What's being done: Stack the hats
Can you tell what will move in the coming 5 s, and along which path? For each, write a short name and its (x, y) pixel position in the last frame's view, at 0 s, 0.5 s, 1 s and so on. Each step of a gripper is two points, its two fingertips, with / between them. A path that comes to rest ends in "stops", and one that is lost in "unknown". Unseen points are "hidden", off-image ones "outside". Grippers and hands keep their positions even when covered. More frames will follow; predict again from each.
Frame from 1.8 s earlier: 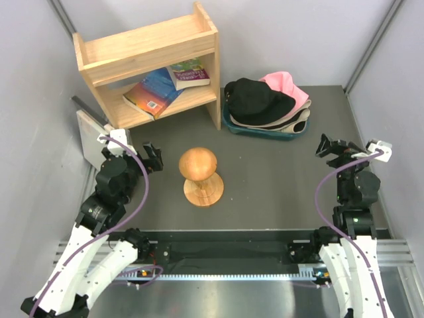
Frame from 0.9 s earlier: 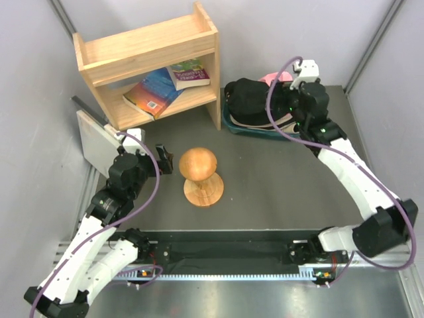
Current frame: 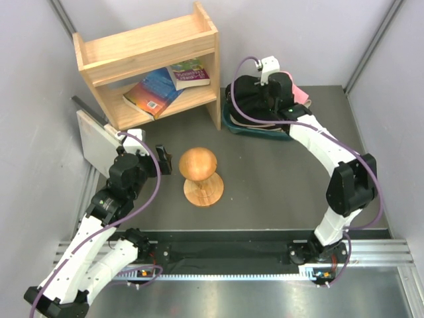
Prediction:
black bucket hat: (257, 100) (242, 107) (216, 127) (211, 147) (206, 166) (202, 176) stops
pink bucket hat: (272, 97) (272, 97) (272, 97) (272, 97) (272, 97) (272, 97) (272, 97) (272, 97) (272, 97) (269, 96) (271, 86)
robot's left gripper: (145, 155)/(169, 155) (145, 156)/(169, 155) (132, 157)/(157, 154) (118, 158)/(144, 151) (119, 159)/(144, 152) (135, 157)/(160, 153) (155, 137)/(178, 139) (155, 145)/(179, 146) (150, 144)/(174, 144) (143, 144)/(166, 142) (143, 142)/(166, 141)
robot's right gripper: (263, 91)/(263, 91) (266, 76)/(266, 76) (237, 108)/(237, 108) (219, 143)/(219, 143) (212, 145)/(212, 145) (224, 148)/(243, 139) (260, 134)/(283, 132) (268, 88)/(292, 89) (272, 86)/(290, 88) (283, 79)/(283, 79) (279, 63)/(279, 63)

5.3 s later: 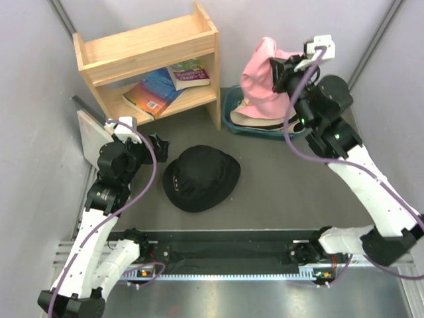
pink bucket hat: (272, 80) (222, 122) (190, 154) (200, 168) (207, 173) (209, 173) (209, 173) (209, 173) (209, 172) (205, 169) (199, 172)
robot's left gripper: (145, 141)/(168, 141) (126, 140)/(152, 137) (109, 145)/(135, 137) (117, 143)/(143, 137) (154, 146)/(174, 146) (173, 156)/(184, 156) (179, 158)/(185, 158) (181, 158)/(185, 159) (184, 158)/(184, 158) (174, 154)/(174, 154) (166, 154)/(166, 154)
robot's right gripper: (271, 58)/(271, 58) (215, 106)/(215, 106) (192, 130)/(192, 130) (213, 145)/(213, 145) (226, 144)/(226, 144) (228, 142)/(228, 142) (228, 141)/(228, 141) (228, 142)/(228, 142) (228, 142)/(228, 142) (226, 139)/(226, 139) (218, 141)/(227, 137)

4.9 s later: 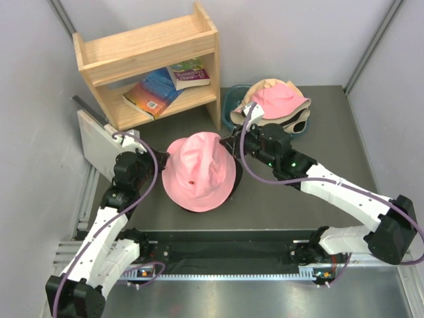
robot's left gripper: (167, 154)/(167, 154) (165, 161)/(165, 161) (165, 162)/(165, 162) (164, 162)/(164, 162) (166, 164)/(166, 164) (169, 171)/(169, 171) (173, 173)/(173, 173) (178, 162)/(178, 162) (166, 157)/(181, 155) (145, 150)/(169, 145) (140, 144)/(165, 143)
robot's right gripper: (220, 140)/(223, 138) (226, 156)/(239, 149) (225, 167)/(234, 164) (225, 171)/(233, 169) (226, 172)/(227, 172) (230, 172)/(230, 172) (234, 172)/(234, 172) (230, 181)/(230, 181) (235, 182)/(246, 181) (262, 145)/(283, 144) (273, 111)/(295, 114)

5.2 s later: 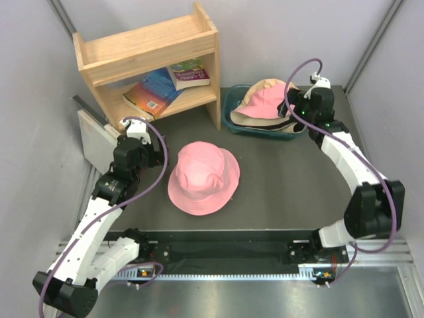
pink bucket hat with beige lining: (272, 107) (272, 107) (272, 107) (268, 106) (270, 102) (259, 109) (238, 117) (232, 125) (234, 138) (230, 141) (228, 144)
robot's left gripper: (142, 148)/(167, 148) (143, 149)/(167, 148) (143, 149)/(167, 149) (142, 149)/(167, 149) (144, 147)/(168, 147) (171, 128)/(192, 133) (202, 122)/(222, 135) (215, 127)/(215, 127) (214, 129)/(214, 129) (209, 136)/(209, 136) (206, 142)/(206, 142)
robot's right gripper: (278, 107)/(298, 112) (278, 100)/(295, 106) (281, 102)/(298, 108) (281, 99)/(296, 105) (282, 93)/(282, 93) (262, 74)/(262, 74) (234, 96)/(234, 96) (233, 106)/(233, 106) (259, 110)/(281, 103) (242, 123)/(260, 119) (240, 135)/(253, 134)

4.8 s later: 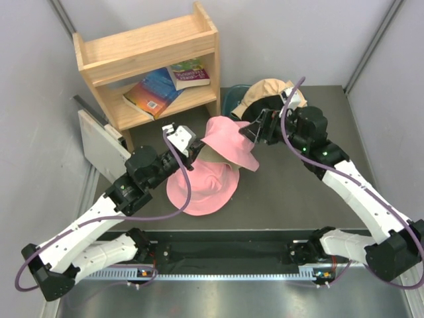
pink bucket hat with beige lining: (228, 144) (229, 144) (230, 139) (227, 132) (225, 125) (223, 127) (215, 144) (212, 151) (210, 157) stops
robot's left gripper: (207, 140)/(207, 140) (206, 143)/(206, 143) (197, 130)/(197, 130) (188, 115)/(188, 115) (188, 107)/(188, 107) (185, 113)/(185, 113) (159, 144)/(177, 148) (156, 168)/(168, 165) (175, 160)/(185, 156) (182, 149)/(182, 149) (184, 137)/(184, 137)
robot's right gripper: (240, 130)/(256, 127) (246, 130)/(246, 130) (245, 122)/(245, 122) (239, 115)/(239, 115) (236, 107)/(236, 107) (232, 113)/(232, 113) (225, 136)/(225, 136) (220, 155)/(220, 155) (219, 161)/(219, 161) (219, 162)/(219, 162) (213, 159)/(213, 159)

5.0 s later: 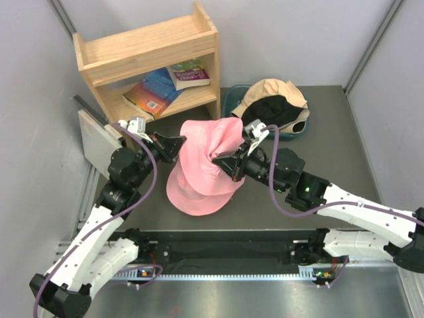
pink bucket hat: (203, 178) (203, 179) (204, 179) (206, 177) (207, 176) (207, 176) (207, 176) (207, 175) (209, 173) (213, 170) (216, 166)
pink bucket hat with beige lining: (211, 156) (198, 158) (198, 163) (199, 164) (199, 165) (199, 165) (200, 166) (202, 168) (206, 167) (210, 164) (213, 160)
robot's left gripper: (184, 137)/(184, 137) (165, 157)/(165, 157) (168, 168)/(168, 168) (169, 174)/(169, 174) (168, 174)/(168, 174) (168, 174)/(168, 174) (166, 173)/(166, 173) (169, 177)/(169, 177) (176, 176)/(176, 176) (181, 172)/(181, 172) (188, 153)/(188, 153)
robot's right gripper: (213, 159)/(213, 159) (201, 166)/(201, 166) (202, 173)/(202, 173) (221, 167)/(235, 159) (231, 163)/(241, 160) (226, 162)/(231, 160) (230, 159)/(230, 159) (235, 168)/(235, 168) (237, 166)/(237, 166) (242, 166)/(242, 166) (250, 153)/(260, 153)

